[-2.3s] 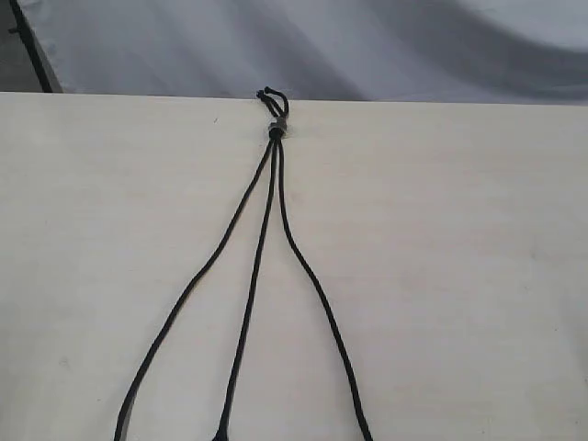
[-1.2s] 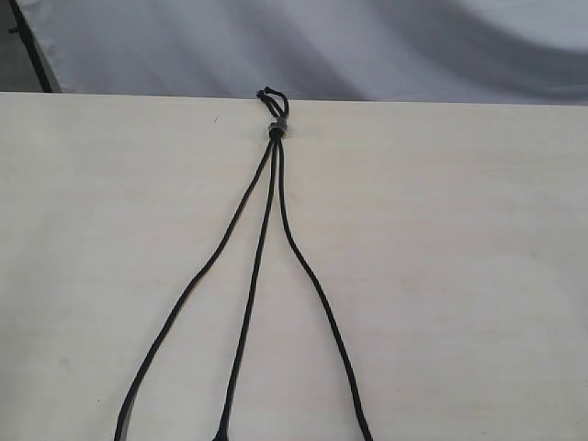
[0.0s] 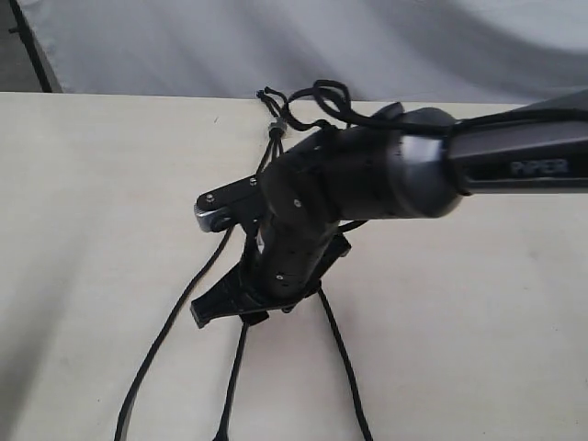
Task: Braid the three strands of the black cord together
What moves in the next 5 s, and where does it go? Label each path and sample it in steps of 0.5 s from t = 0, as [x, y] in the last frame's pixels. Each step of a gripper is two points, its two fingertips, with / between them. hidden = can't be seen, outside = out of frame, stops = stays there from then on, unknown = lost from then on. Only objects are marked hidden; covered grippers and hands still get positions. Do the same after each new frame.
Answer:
black three-strand cord: [254, 274] [270, 264] [286, 251] [300, 235] [301, 238] [302, 242] stops
robot's left gripper: outside outside outside outside outside outside [83, 162]/[106, 170] [205, 193]/[226, 206] [236, 196]/[282, 221] [327, 223]/[376, 255] [271, 77]/[323, 114]
robot's right gripper: [243, 319]/[278, 301] [234, 327]/[266, 309] [349, 162]/[351, 161] [455, 187]/[457, 187] [445, 237]/[447, 236] [445, 238]/[446, 238] [448, 239]/[450, 239] [449, 239]/[451, 239] [441, 239]/[479, 233] [465, 162]/[512, 156] [459, 173]/[503, 164]

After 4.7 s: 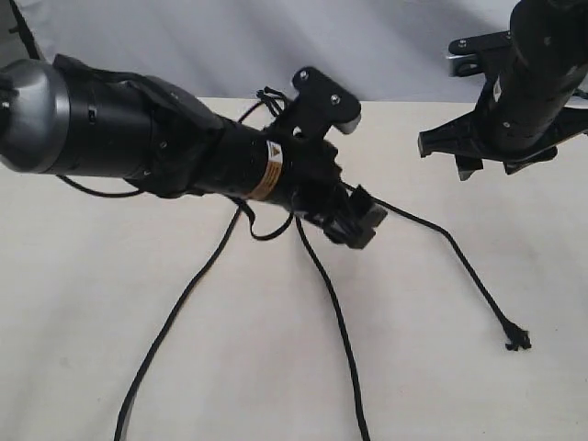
black three-strand cord: [303, 245] [303, 245] [303, 245] [285, 239] [254, 230] [247, 233] [243, 245] [243, 247] [243, 247] [245, 247] [252, 245]
robot's left gripper: [344, 178]/[387, 221] [245, 132]/[300, 162] [311, 256]/[363, 285] [322, 297]/[328, 303] [229, 165]/[232, 166] [118, 185]/[120, 186] [125, 215]/[127, 216] [110, 218]/[147, 235] outside/[35, 120] outside/[23, 123] outside/[24, 122]
robot's right gripper: [461, 174]/[507, 167] [459, 172]/[503, 163] [458, 171]/[502, 162] [456, 168]/[500, 160] [456, 168]/[500, 159] [453, 164]/[497, 156] [453, 164]/[496, 156] [428, 168]/[471, 166] [222, 266]/[264, 246] [117, 381]/[159, 348] [185, 366]/[188, 363]

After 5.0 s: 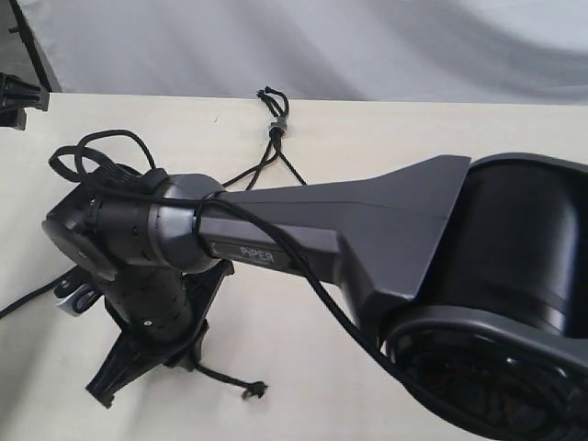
black three-strand cord: [252, 245] [296, 202] [323, 211] [324, 215] [325, 218] [327, 220] stops
robot's left gripper: outside/[24, 122] outside/[27, 123] outside/[35, 123] outside/[38, 120] outside/[38, 120] [15, 119]/[70, 123] [153, 140]/[201, 152] [361, 201]/[405, 226] [398, 245]/[441, 270] [399, 243]/[442, 267] [396, 229]/[439, 253]
robot's right gripper: [185, 366]/[188, 363] [326, 165]/[328, 163] [501, 195]/[504, 195] [494, 235]/[496, 235] [490, 236]/[492, 236] [481, 239]/[509, 238] [506, 175]/[551, 171] [565, 149]/outside [563, 147]/outside [559, 144]/outside [558, 144]/outside

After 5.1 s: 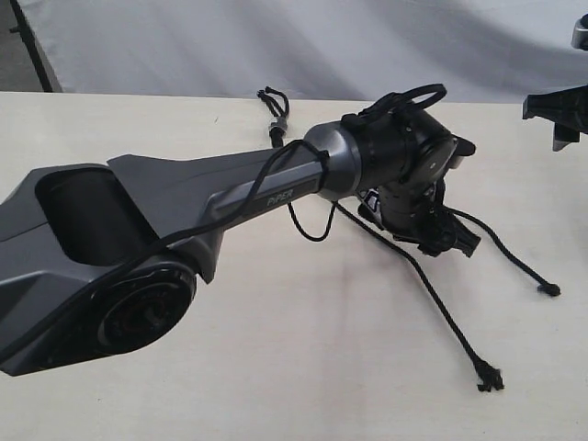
black three-strand cord: [331, 222] [317, 228] [280, 219] [243, 209] [217, 207] [209, 215] [200, 222] [226, 261] [241, 272] stops
robot's left gripper: [395, 231]/[438, 255] [358, 247]/[396, 277] [371, 278]/[373, 279] [275, 126]/[277, 127] [116, 184]/[118, 185] [115, 194]/[116, 196] [121, 209]/[121, 210] [268, 291]/[268, 293] [198, 230]/[198, 231] [184, 260]/[185, 261] [167, 246]/[190, 267]
robot's right gripper: [557, 145]/outside [552, 141]/outside [551, 139]/outside [550, 137]/outside [546, 136]/outside [545, 135]/outside [545, 135]/outside [541, 133]/[586, 141] [540, 133]/[586, 141] [528, 136]/[574, 141] [380, 182]/[422, 177]

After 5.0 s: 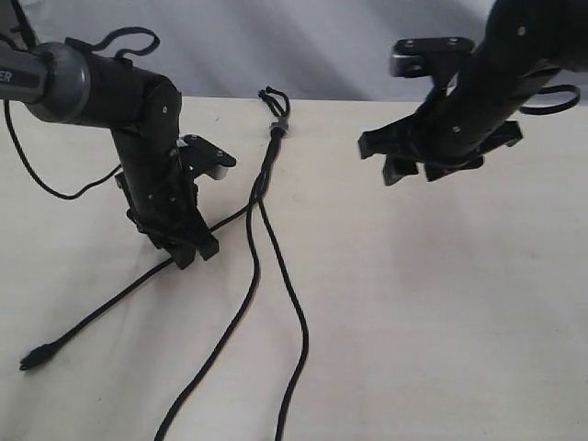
black three-strand cord: [239, 275] [239, 275] [239, 275] [244, 275] [264, 271] [272, 262] [274, 267] [270, 274] [262, 271] [265, 264] [265, 260]
robot's left gripper: [167, 246]/[190, 267] [90, 125]/[91, 125] [84, 108]/[84, 108] [86, 108]/[87, 109] stops
robot's right gripper: [380, 182]/[422, 177] [213, 315]/[255, 291] [201, 333]/[244, 313] [210, 327]/[252, 306] [231, 321]/[233, 319] [287, 227]/[289, 225] [324, 249]/[325, 247] [275, 340]/[275, 338] [275, 303]/[276, 302] [323, 277]/[324, 275] [330, 258]/[331, 257]

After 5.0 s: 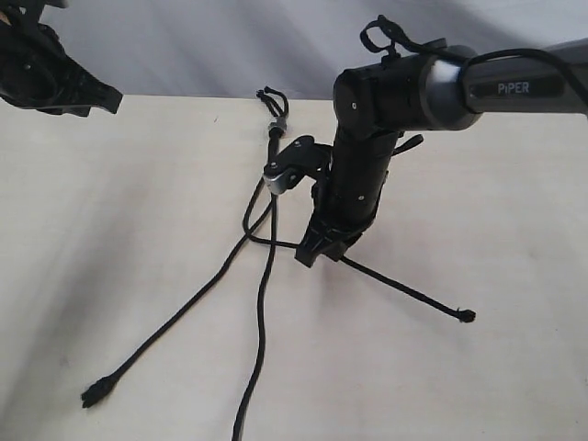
black three-strand cord: [265, 260] [266, 264] [266, 264] [266, 264] [266, 264] [266, 264] [265, 260] [263, 252] [271, 255] [282, 257] [288, 256]
robot's left gripper: [90, 108]/[91, 108] [94, 108]/[94, 108] [204, 159]/[204, 159] [289, 295]/[290, 295] [279, 313]/[281, 315] [249, 337]/[287, 364] [274, 351]/[276, 352] [203, 261]/[204, 262] [211, 280]/[212, 281] [275, 333]/[276, 334] [222, 283]/[224, 284]
robot's right gripper: [330, 258]/[331, 257] [328, 266]/[354, 234] [370, 117]/[423, 87] [426, 108]/[489, 85] [426, 105]/[489, 82] [426, 105]/[489, 82] [426, 104]/[489, 81] stops

